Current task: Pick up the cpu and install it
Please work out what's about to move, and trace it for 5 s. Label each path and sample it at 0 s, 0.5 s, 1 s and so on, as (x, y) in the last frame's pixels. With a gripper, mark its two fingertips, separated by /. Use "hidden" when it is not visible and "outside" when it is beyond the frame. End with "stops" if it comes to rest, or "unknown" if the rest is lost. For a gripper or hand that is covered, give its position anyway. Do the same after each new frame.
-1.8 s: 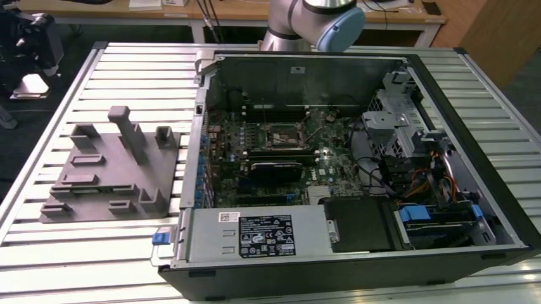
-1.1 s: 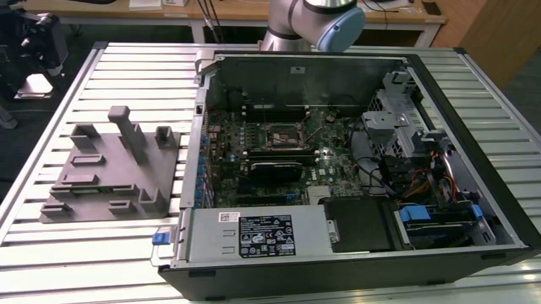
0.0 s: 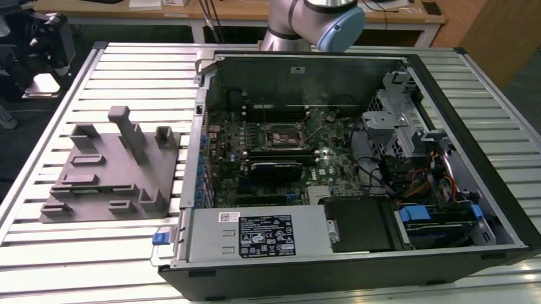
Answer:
silver CPU: (42, 85) (45, 85) (49, 84) (52, 84) (54, 84) (57, 84) (61, 84) (64, 84) (67, 83) (70, 83) (74, 83)
gripper: (77, 106)/(46, 107) (80, 106)/(49, 107) (83, 106)/(52, 107) (86, 105)/(55, 106) (88, 105)/(57, 106) (91, 105)/(60, 106) (93, 105)/(63, 106) (96, 104)/(66, 105) (99, 104)/(68, 105) (102, 104)/(71, 105) (105, 104)/(75, 104)

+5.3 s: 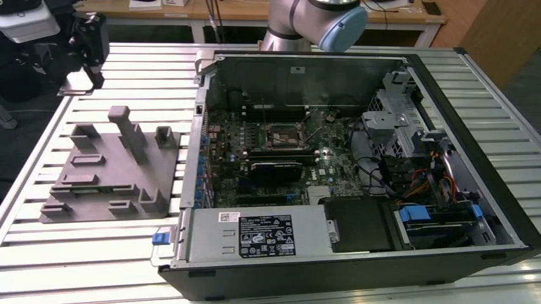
silver CPU: (76, 83) (80, 82) (85, 82) (89, 82) (92, 81) (96, 81) (100, 80) (103, 79) (107, 79) (110, 79) (113, 79)
gripper: (107, 103)/(77, 104) (111, 103)/(81, 104) (115, 102)/(85, 103) (118, 102)/(88, 103) (122, 101)/(92, 102) (124, 101)/(94, 102) (128, 100)/(98, 101) (131, 100)/(102, 101) (134, 100)/(105, 100) (137, 99)/(108, 100) (139, 99)/(110, 100)

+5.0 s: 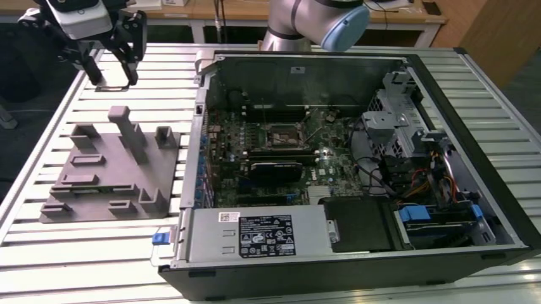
silver CPU: (113, 79) (116, 78) (118, 78) (121, 78) (124, 77) (127, 77) (131, 76) (135, 76) (138, 76) (142, 75) (146, 75)
gripper: (139, 99)/(110, 100) (142, 99)/(112, 99) (144, 98)/(115, 99) (147, 98)/(117, 99) (149, 97)/(120, 98) (152, 97)/(123, 98) (155, 96)/(126, 97) (159, 96)/(130, 97) (162, 95)/(133, 96) (166, 95)/(137, 96) (169, 94)/(140, 95)

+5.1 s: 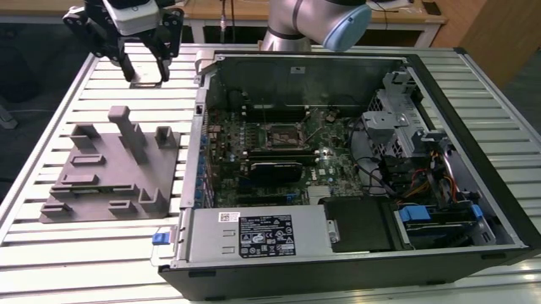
silver CPU: (146, 75) (150, 74) (154, 74) (158, 74) (162, 73) (167, 73) (173, 72) (178, 72) (184, 71) (189, 70) (195, 70)
gripper: (170, 94)/(141, 95) (173, 94)/(145, 95) (177, 93)/(148, 94) (180, 93)/(152, 94) (184, 92)/(155, 93) (188, 92)/(160, 92) (193, 91)/(165, 92) (199, 90)/(171, 91) (204, 89)/(176, 90) (209, 88)/(181, 89) (214, 88)/(186, 88)

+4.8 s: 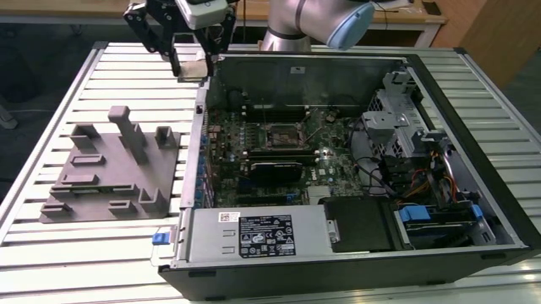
silver CPU: (193, 70) (198, 70) (203, 69) (209, 68) (214, 67) (221, 67) (227, 66) (233, 65) (240, 65) (247, 64) (254, 64)
gripper: (212, 88)/(184, 89) (217, 87)/(189, 88) (221, 87)/(194, 87) (226, 86)/(199, 86) (231, 85)/(204, 86) (236, 84)/(210, 85) (243, 83)/(216, 84) (249, 82)/(222, 83) (255, 81)/(229, 82) (261, 80)/(235, 81) (267, 80)/(241, 80)

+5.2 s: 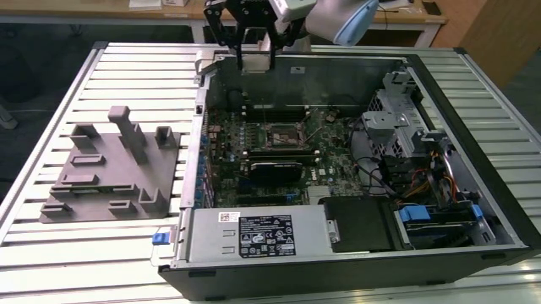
silver CPU: (256, 63) (261, 63) (266, 63) (271, 63) (276, 63) (280, 66) (283, 69) (285, 71) (286, 73) stops
gripper: (269, 79)/(243, 80) (274, 79)/(248, 79) (279, 78)/(253, 79) (284, 78)/(258, 78) (288, 78)/(263, 79) (292, 80)/(267, 81) (294, 83)/(269, 83) (295, 85)/(271, 86) (296, 87)/(272, 88) stops

